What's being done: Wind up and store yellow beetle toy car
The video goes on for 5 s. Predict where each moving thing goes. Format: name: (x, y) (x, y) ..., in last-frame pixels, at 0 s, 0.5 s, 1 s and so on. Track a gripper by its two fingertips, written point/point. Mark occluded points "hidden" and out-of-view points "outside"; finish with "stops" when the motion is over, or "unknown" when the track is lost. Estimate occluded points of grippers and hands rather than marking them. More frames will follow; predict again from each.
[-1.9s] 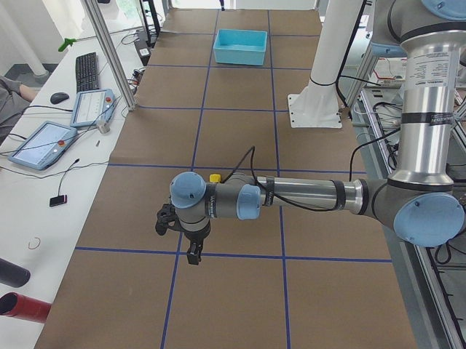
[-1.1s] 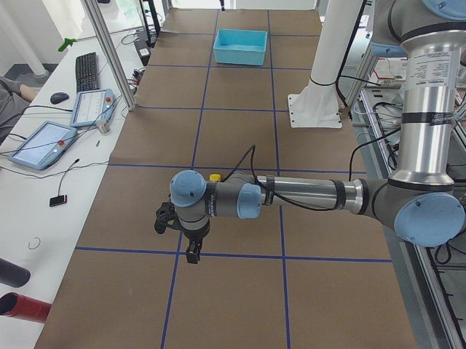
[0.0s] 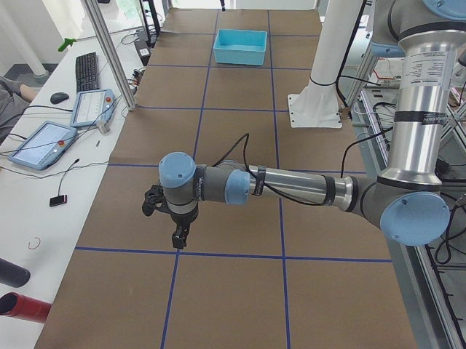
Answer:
robot's left gripper: (183, 245)/(192, 220) (178, 212)/(192, 192) (189, 175)/(206, 162) (198, 163)/(219, 159) (201, 167)/(222, 167) (203, 169)/(223, 169) (204, 175)/(224, 174) (202, 183)/(222, 183) (205, 182)/(224, 181) (208, 181)/(225, 180) (211, 176)/(222, 176)

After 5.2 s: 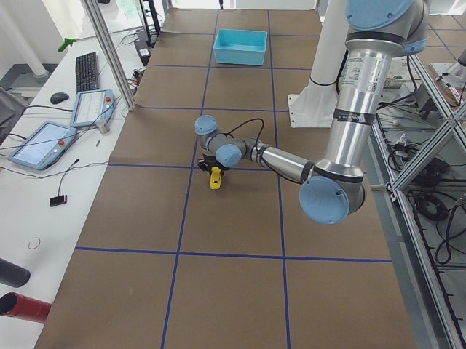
yellow beetle toy car: (216, 178) (217, 179) (217, 179) (216, 181) (216, 183) (216, 184) (216, 188) (216, 196) (216, 204) (217, 213) (218, 221)
robot's left gripper: (212, 174)/(222, 174) (214, 173)/(224, 174) (213, 173)/(224, 174) (212, 175)/(222, 175) (212, 177)/(222, 177) (212, 178)/(222, 178) (213, 180)/(223, 180) (214, 185)/(225, 185) (212, 196)/(223, 196) (215, 207)/(225, 207) (216, 214)/(227, 214)

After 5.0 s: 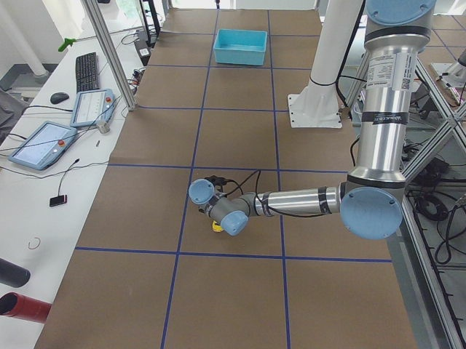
yellow beetle toy car: (218, 221) hidden hidden (256, 117) (259, 107) (263, 94) (266, 85) stops
robot's left gripper: (216, 214)/(227, 214) (214, 221)/(232, 222) (213, 226)/(234, 226) (210, 221)/(232, 221) (206, 209)/(227, 206) (204, 201)/(224, 194) (195, 190)/(211, 177) (184, 186)/(196, 169) (186, 183)/(194, 165) (193, 216)/(198, 195) (209, 247)/(211, 222)
robot's right gripper: (219, 11)/(217, 5) (219, 11)/(217, 5) (219, 11)/(217, 5) (219, 11)/(217, 5) (219, 11)/(217, 5) (219, 11)/(217, 5) (218, 13)/(216, 8) (220, 25)/(214, 20) (227, 42)/(218, 37) (245, 52)/(233, 48) (269, 67)/(256, 63)

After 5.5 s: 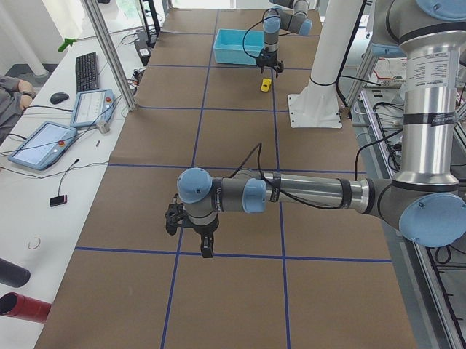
yellow beetle toy car: (266, 85) (266, 85) (266, 85) (266, 85) (266, 85) (266, 84) (266, 84) (261, 73) (256, 58) (253, 49) (249, 42)
robot's right gripper: (277, 80)/(263, 76) (276, 87)/(262, 83) (278, 88)/(264, 84) (275, 85)/(262, 81) (277, 84)/(263, 79) (275, 88)/(262, 84) (271, 89)/(263, 86) (265, 79)/(259, 77) (260, 58)/(254, 56) (259, 51)/(253, 50) (253, 45)/(247, 43)

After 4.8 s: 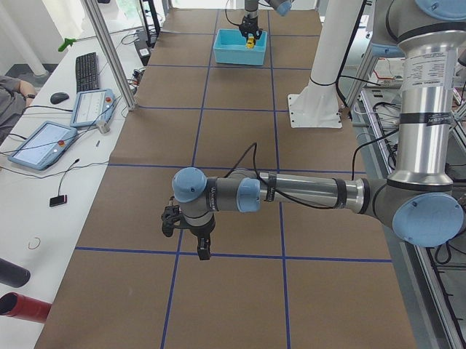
yellow beetle toy car: (250, 42) (245, 43) (244, 44) (244, 45) (244, 47) stops
robot's right gripper: (255, 46)/(248, 45) (249, 46)/(243, 45) (248, 50)/(241, 50) (247, 51)/(241, 50) (248, 52)/(241, 51) (252, 48)/(239, 47) (247, 30)/(235, 28) (248, 2)/outside outside outside (239, 3)/outside

